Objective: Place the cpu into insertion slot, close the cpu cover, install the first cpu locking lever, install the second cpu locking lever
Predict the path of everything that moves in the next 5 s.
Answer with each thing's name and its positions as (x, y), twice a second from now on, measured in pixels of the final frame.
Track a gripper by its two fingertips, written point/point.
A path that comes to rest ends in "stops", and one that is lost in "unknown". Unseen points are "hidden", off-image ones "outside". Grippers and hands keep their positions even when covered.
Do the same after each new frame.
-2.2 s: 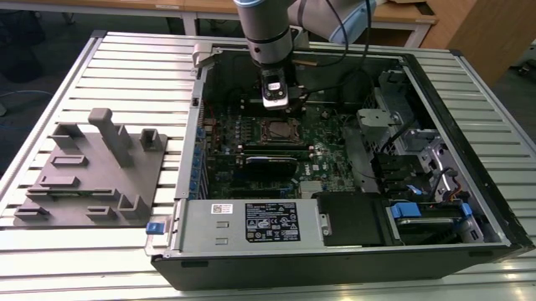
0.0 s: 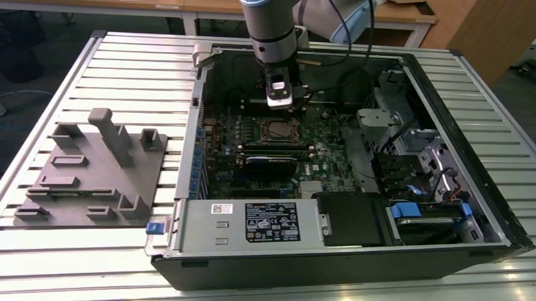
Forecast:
gripper: (289, 118)/(288, 118) (289, 118)/(289, 118) (289, 118)/(289, 118) (289, 118)/(289, 118) (289, 118)/(288, 118) (289, 116)/(289, 116) (290, 110)/(290, 110) (291, 105)/(291, 105) (291, 105)/(291, 105) (288, 106)/(288, 106) (283, 109)/(282, 108)

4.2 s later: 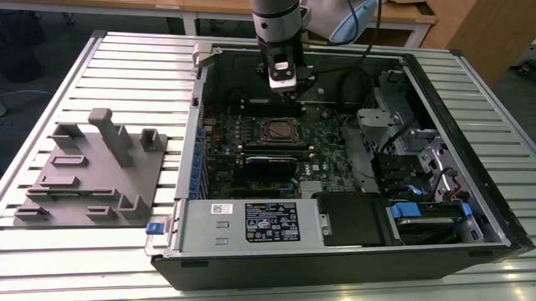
gripper: (290, 105)/(290, 105) (286, 107)/(285, 107) (281, 109)/(280, 109) stops

